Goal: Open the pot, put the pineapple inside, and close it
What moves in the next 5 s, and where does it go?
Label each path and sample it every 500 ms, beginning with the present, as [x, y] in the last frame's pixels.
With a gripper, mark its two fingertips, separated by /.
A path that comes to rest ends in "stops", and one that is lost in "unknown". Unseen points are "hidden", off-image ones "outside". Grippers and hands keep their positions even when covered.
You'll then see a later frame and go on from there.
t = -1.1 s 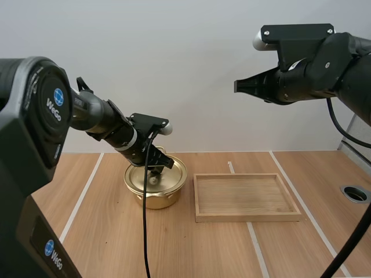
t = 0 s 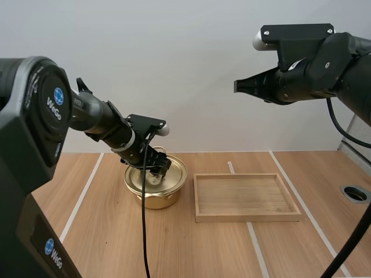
left gripper: [163, 175]/[152, 166] [164, 170]/[154, 161] [156, 128]/[161, 111] [143, 77]/[147, 53] [122, 54]/[120, 24] [111, 50]/[103, 21] [109, 49]/[99, 20] [99, 98]/[62, 82] [98, 129]/[49, 122] [99, 145]/[43, 141] [101, 161]/[41, 158]
right gripper: [267, 98]/[285, 91] [267, 98]/[285, 91] [267, 98]/[285, 91] [267, 98]/[285, 91] [267, 98]/[285, 91] [265, 99]/[284, 92] [261, 100]/[282, 94] [276, 73]/[311, 70] [276, 100]/[321, 97] [275, 134]/[325, 131] [272, 164]/[327, 162]

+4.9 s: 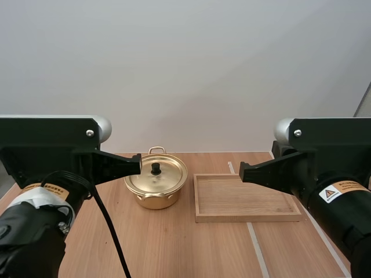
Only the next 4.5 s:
left gripper: [100, 158]/[39, 155] [106, 173]/[50, 171] [113, 188]/[62, 186] [118, 199]/[70, 196] [118, 200]/[71, 196] stops
right gripper: [274, 160]/[329, 159] [265, 179]/[317, 175] [256, 197]/[304, 190] [251, 207]/[297, 199] stops

